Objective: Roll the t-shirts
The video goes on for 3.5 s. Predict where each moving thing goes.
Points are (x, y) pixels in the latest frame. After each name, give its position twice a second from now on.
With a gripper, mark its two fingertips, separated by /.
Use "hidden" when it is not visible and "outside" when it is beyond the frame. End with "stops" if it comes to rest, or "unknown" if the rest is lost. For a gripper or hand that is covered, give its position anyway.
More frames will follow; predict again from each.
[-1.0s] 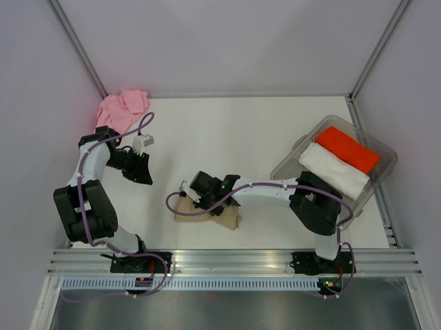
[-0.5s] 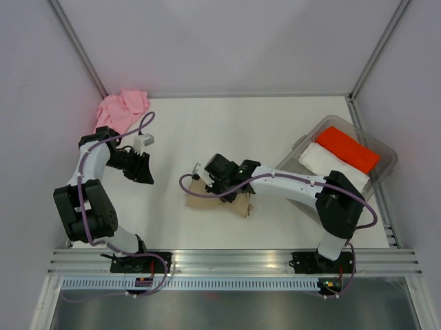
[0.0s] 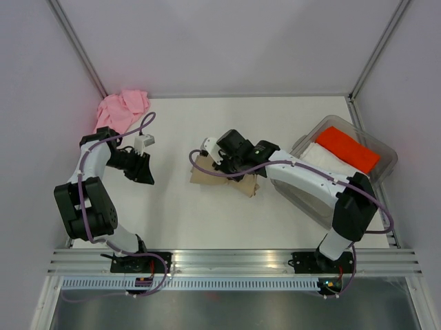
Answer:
rolled tan t-shirt: (225, 176) (260, 163) (303, 187) (311, 192) stops
robot's left gripper: (151, 181)/(154, 182) (151, 180)/(154, 182) (150, 171)/(153, 173) stops
robot's right gripper: (230, 176)/(231, 173) (277, 152)/(279, 150) (318, 190)/(320, 187) (313, 188)/(315, 185) (312, 199)/(323, 187) (310, 164)/(311, 164) (295, 168)/(295, 168) (288, 167)/(288, 167)

